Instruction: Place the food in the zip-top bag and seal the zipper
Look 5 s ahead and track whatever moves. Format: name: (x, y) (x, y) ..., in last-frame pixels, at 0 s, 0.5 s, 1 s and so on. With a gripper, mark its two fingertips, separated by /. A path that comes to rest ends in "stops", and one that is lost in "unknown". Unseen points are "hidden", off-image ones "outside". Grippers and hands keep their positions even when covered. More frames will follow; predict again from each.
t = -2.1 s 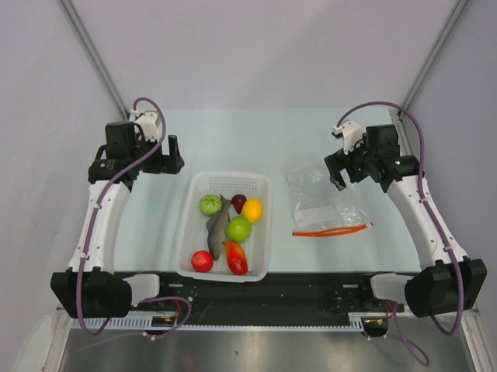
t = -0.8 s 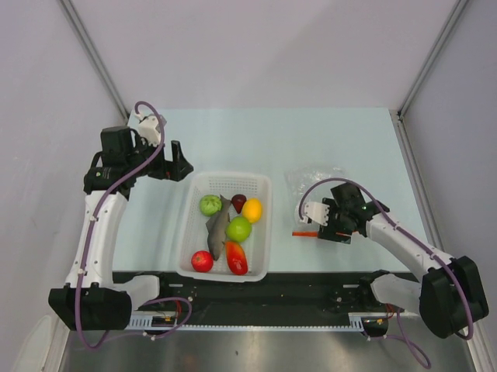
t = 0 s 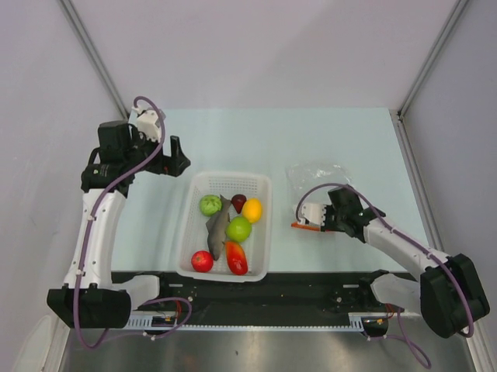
clear zip-top bag with orange zipper: (324, 198) (334, 167) (315, 174) (305, 175) (301, 180) (302, 185) (306, 188) (308, 192) (297, 200) (295, 204) (295, 206)
robot's left gripper: (165, 155)/(190, 162) (190, 138)/(214, 148) (265, 156)/(281, 167) (284, 170)/(298, 175) (291, 174)/(291, 174) (293, 177)/(293, 177) (294, 176)/(294, 176) (269, 175)/(269, 175) (261, 194)/(261, 194) (240, 184)/(253, 202) (241, 209)/(241, 236)
robot's right gripper: (336, 218)/(336, 218) (338, 171)/(338, 171) (318, 181)/(318, 181) (305, 183)/(305, 183) (307, 180)/(308, 180) (305, 176)/(312, 175) (308, 189)/(311, 189) (330, 194)/(330, 194) (318, 206)/(318, 206) (314, 203)/(314, 203) (308, 205)/(308, 205)

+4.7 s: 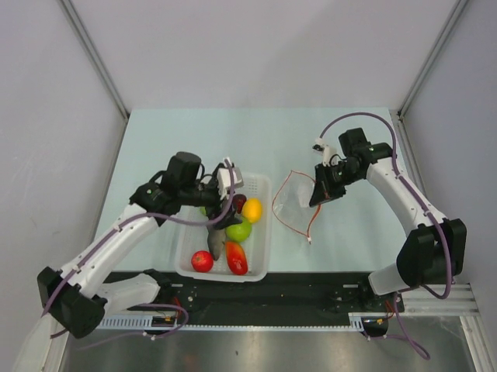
clear zip-top bag with orange zipper: (296, 205) (295, 206) (294, 208) (295, 209) (297, 211) (298, 212) (300, 213) (305, 215) (305, 216) (300, 215) (295, 215)
smooth green apple: (238, 229) (238, 229) (242, 223) (271, 205) (296, 212) (298, 217) (296, 203) (295, 206) (295, 215) (293, 223) (291, 224)
robot's left gripper: (236, 194)/(243, 221) (243, 214)/(240, 240) (241, 218)/(238, 239) (270, 174)/(271, 203) (295, 194)/(295, 221) (285, 200)/(279, 231) (290, 232)/(287, 238) (298, 227)/(298, 227) (296, 217)/(296, 217) (277, 195)/(278, 217) (232, 187)/(242, 211)
robot's right gripper: (310, 205)/(310, 205) (308, 205)/(308, 205) (306, 207)/(306, 207) (303, 208)/(303, 208) (303, 208)/(303, 208) (304, 207)/(304, 207) (305, 209)/(305, 209) (310, 201)/(318, 200) (322, 181)/(322, 181) (315, 194)/(315, 194) (307, 194)/(307, 194)

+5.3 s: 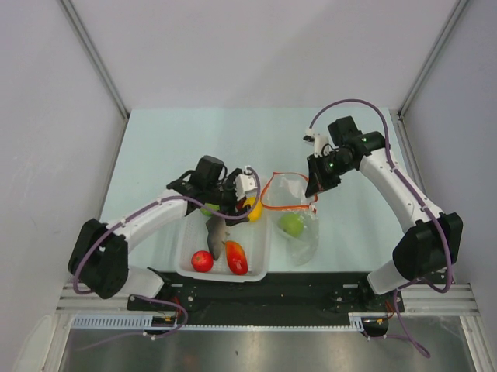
yellow lemon: (252, 210) (252, 210) (256, 192) (283, 190) (304, 246) (302, 244) stops
bumpy green fruit: (210, 205) (210, 205) (210, 205) (210, 205) (210, 205) (210, 204) (211, 204) hidden (298, 180) (296, 233) (306, 243)
robot's left gripper: (244, 196)/(249, 220) (251, 202)/(253, 224) (246, 180)/(250, 199) (293, 171)/(298, 197) (239, 150)/(252, 172) (212, 186)/(222, 207) (208, 196)/(212, 216) (217, 168)/(222, 186) (290, 163)/(292, 187) (242, 152)/(254, 176) (213, 203)/(234, 210)

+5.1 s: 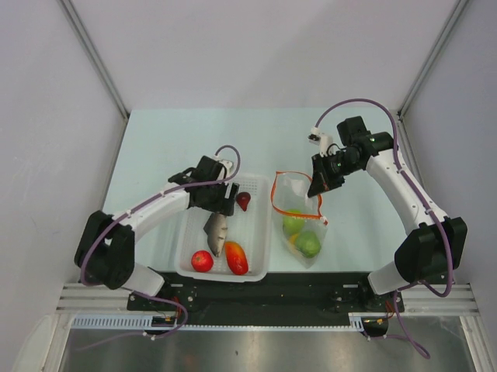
gray toy fish: (217, 228) (217, 227) (220, 218) hidden hidden hidden (292, 207) (290, 205) stops
robot's left gripper: (211, 207)/(232, 213) (212, 207)/(230, 210) (225, 199)/(225, 199) (260, 121)/(260, 121) (296, 140)/(296, 140) (293, 163)/(296, 165) (258, 157)/(287, 173) (223, 180)/(246, 193) (232, 216)/(236, 241) (243, 245)/(225, 266) (239, 250)/(230, 259)

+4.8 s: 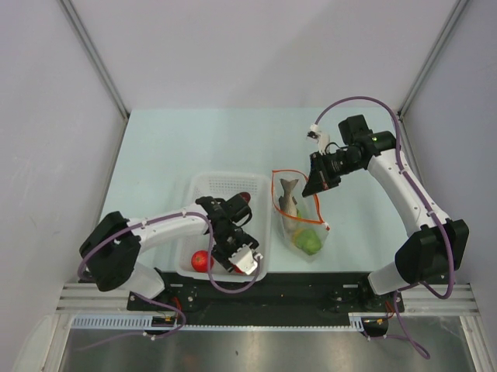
red-orange mango: (236, 258) hidden (294, 185) (295, 222) (295, 226) stops
round red tomato: (202, 261) (202, 261) (202, 261) (202, 261) (202, 261) (205, 257) (207, 254) hidden (292, 196) (280, 211) (280, 211)
robot's left gripper: (244, 250)/(229, 264) (244, 207)/(237, 221) (291, 174)/(285, 191) (267, 166)/(258, 199) (219, 238)/(206, 262) (212, 247)/(199, 267) (215, 243)/(206, 257) (270, 144)/(269, 167) (289, 161)/(286, 194) (242, 171)/(259, 189) (233, 182)/(253, 187)

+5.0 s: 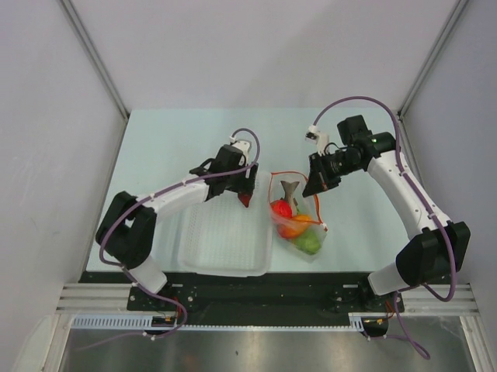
clear zip-top bag with orange zipper: (297, 215) (298, 215) (298, 215) (298, 215) (297, 215) (299, 206) (303, 200) (309, 196) (307, 194) stops
bumpy green fruit: (308, 242) (308, 242) (308, 242) (307, 242) (307, 241) (313, 228) (317, 218) (320, 214) stops
gray toy fish: (290, 206) (290, 206) (290, 206) (290, 206) (290, 206) hidden (290, 192) hidden hidden hidden hidden
red-orange mango: (294, 226) (294, 226) (294, 226) (294, 226) (294, 226) (298, 218) (304, 209) (306, 201) stops
round red tomato: (280, 211) (281, 211) (281, 211) (281, 211) (281, 211) (283, 209) hidden hidden (288, 193) stops
dark red fig: (245, 197) (245, 197) (243, 197) (246, 182) hidden hidden hidden (301, 204) (301, 198) stops
robot's left gripper: (233, 182)/(253, 187) (236, 187)/(254, 190) (238, 194)/(250, 195) (252, 160)/(261, 170) (294, 185)/(297, 215) (294, 201)/(287, 231) (294, 220)/(294, 220) (306, 198)/(306, 198) (305, 185)/(305, 185) stops
robot's right gripper: (304, 195)/(304, 195) (304, 194)/(304, 194) (305, 194)/(305, 194) (305, 196)/(305, 196) (303, 193)/(303, 193) (297, 185)/(297, 185) (294, 184)/(304, 175) (334, 176)/(356, 159) (331, 208)/(350, 191) (330, 203)/(342, 189) (330, 193)/(330, 193)

